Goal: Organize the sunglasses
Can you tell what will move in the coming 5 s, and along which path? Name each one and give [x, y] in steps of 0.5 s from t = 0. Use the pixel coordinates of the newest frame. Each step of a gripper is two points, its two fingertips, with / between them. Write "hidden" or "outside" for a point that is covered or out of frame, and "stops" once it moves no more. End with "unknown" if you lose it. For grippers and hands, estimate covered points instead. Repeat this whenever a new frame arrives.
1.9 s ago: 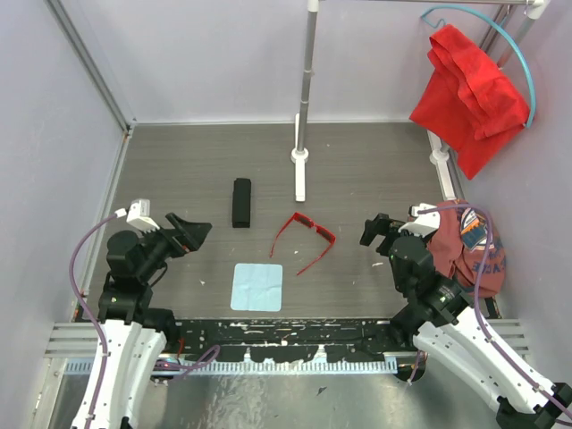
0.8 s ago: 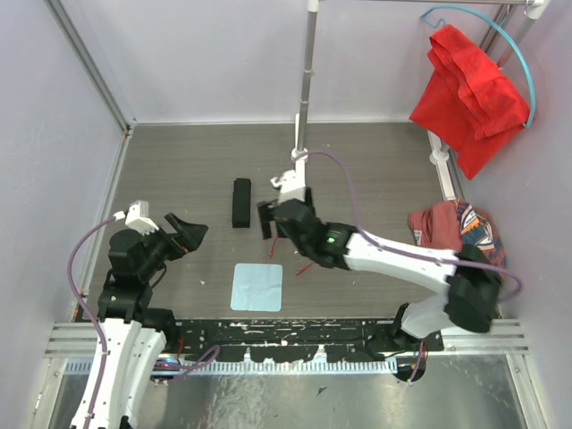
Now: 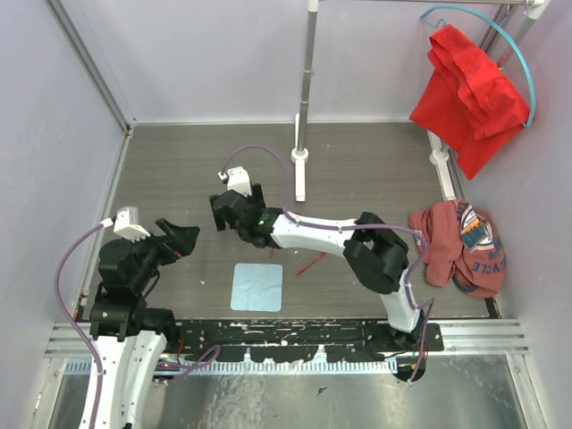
black glasses case: [241, 203] [241, 203] [241, 203] [241, 203] [241, 203] [243, 202] [250, 203] [251, 204] [255, 203] stops
robot's left gripper: [174, 236]/[197, 227] [170, 236]/[193, 228] [169, 236]/[192, 228] [169, 236]/[192, 228] [172, 237]/[194, 229] [175, 237]/[196, 229] [181, 235]/[202, 226] [187, 233]/[207, 223] stops
robot's right gripper: [223, 214]/[251, 206] [224, 214]/[251, 206] [236, 210]/[255, 206] [243, 206]/[252, 204] [247, 204]/[253, 203] [259, 204]/[259, 204] [264, 206]/[264, 206] [262, 202]/[262, 202] [271, 201]/[271, 201] stops

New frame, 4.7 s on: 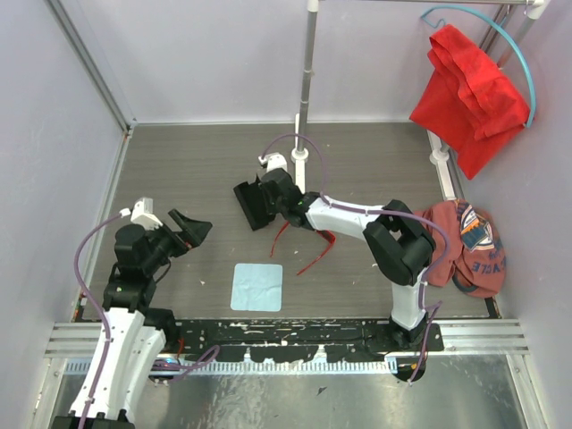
robot's left gripper: [190, 233]/[209, 223] [189, 231]/[208, 222] [188, 233]/[208, 224] [183, 234]/[204, 227] [183, 236]/[204, 228] [183, 237]/[204, 229] [184, 237]/[205, 229] [187, 228]/[206, 218] [198, 216]/[218, 205] [220, 190]/[240, 180] [234, 180]/[253, 171]
robot's right gripper: [270, 199]/[271, 199] [268, 200]/[275, 198] [248, 200]/[260, 195] [245, 213]/[259, 206] [249, 228]/[262, 220] [256, 227]/[264, 221] [261, 226]/[270, 218] [257, 223]/[269, 214] [274, 202]/[292, 196] [300, 200]/[319, 197] [296, 209]/[314, 205]

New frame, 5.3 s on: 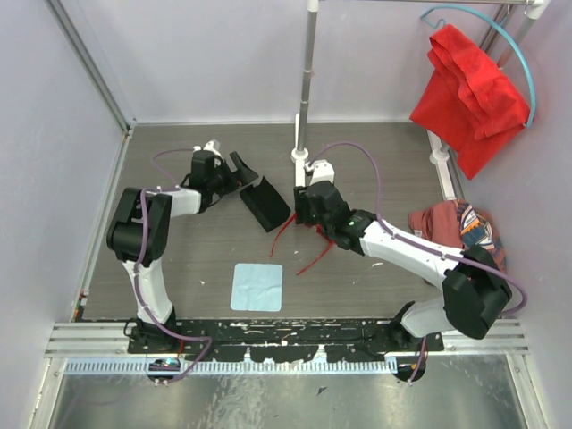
black glasses case: [265, 204] [269, 207] [276, 214] [280, 219] [282, 221] [281, 222] [281, 220] [281, 217] [281, 214] stops
red sunglasses: [305, 240] [306, 240] [313, 244] [323, 246] [328, 247] stops
robot's left gripper: [239, 184]/[257, 174] [246, 192]/[264, 183] [248, 208]/[267, 200] [252, 217]/[272, 209] [249, 228]/[270, 221] [221, 221]/[241, 214] [204, 235]/[225, 227] stops
robot's right gripper: [297, 208]/[314, 205] [299, 204]/[317, 200] [304, 204]/[323, 200] [311, 206]/[330, 203] [301, 223]/[318, 219] [274, 251]/[290, 243] [274, 254]/[290, 247] [278, 246]/[294, 240] [274, 238]/[290, 232] [269, 236]/[284, 230] [265, 235]/[281, 229]

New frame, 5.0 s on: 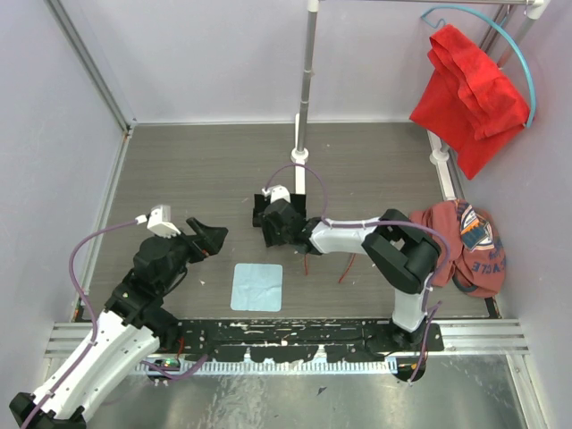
robot's left gripper: [203, 236]/[225, 228] [207, 240]/[230, 234] [214, 248]/[238, 244] [216, 258]/[239, 255] [223, 267]/[242, 266] [226, 270]/[246, 269] [229, 267]/[247, 266] [232, 265]/[249, 264] [237, 264]/[247, 263] [239, 263]/[245, 262] [230, 262]/[246, 261]
robot's right gripper: [266, 236]/[282, 230] [284, 230]/[299, 224] [293, 245]/[305, 240] [283, 269]/[293, 263] [276, 270]/[285, 265] stops

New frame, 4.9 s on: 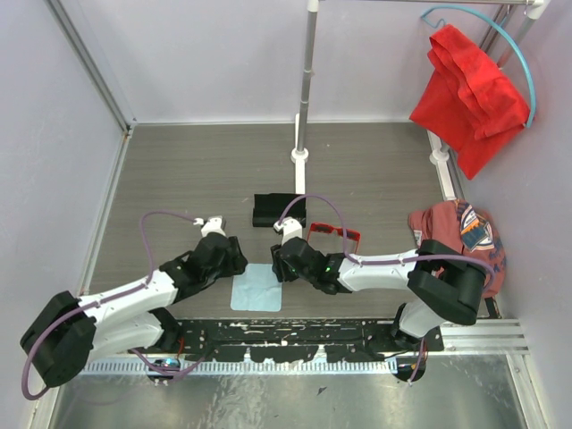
light blue cleaning cloth: [256, 287] [256, 287] [256, 287] [256, 287] [256, 287] [256, 287] [259, 282] [263, 275] [263, 265] [263, 260] [264, 259]
robot's left gripper: [230, 262]/[246, 260] [233, 263]/[244, 262] [238, 264]/[243, 263] [240, 264]/[240, 264] [239, 265]/[239, 265] [239, 264]/[239, 264] [239, 264]/[239, 264] [241, 257]/[241, 257] [246, 241]/[246, 241] stops
robot's right gripper: [273, 268]/[283, 264] [273, 268]/[283, 264] [273, 268]/[283, 264] [274, 268]/[283, 264] [276, 270]/[285, 266] [274, 267]/[280, 265] [277, 266]/[277, 266] [280, 251]/[280, 251] [281, 243]/[281, 243] stops

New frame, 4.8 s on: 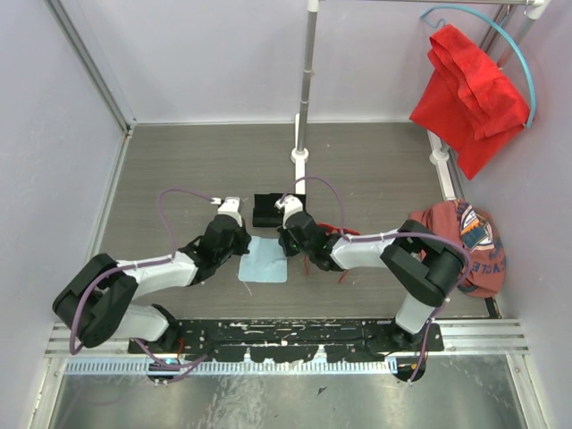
light blue cleaning cloth: [264, 259] [264, 260] [263, 262] [263, 264] [263, 267] stops
robot's left gripper: [249, 236]/[249, 236] [247, 240]/[247, 240] [244, 241]/[244, 241] [244, 246]/[244, 246] [243, 253]/[243, 253] [245, 257]/[245, 257] [244, 259]/[244, 259] [244, 263]/[244, 263] [244, 262]/[244, 262] [243, 262]/[244, 262] [239, 261]/[247, 262]
robot's right gripper: [280, 241]/[280, 241] [281, 242]/[281, 242] [279, 247]/[279, 247] [279, 253]/[279, 253] [279, 256]/[279, 256] [280, 262]/[280, 262] [279, 265]/[279, 265] [281, 265]/[281, 265] [281, 265]/[281, 265] stops

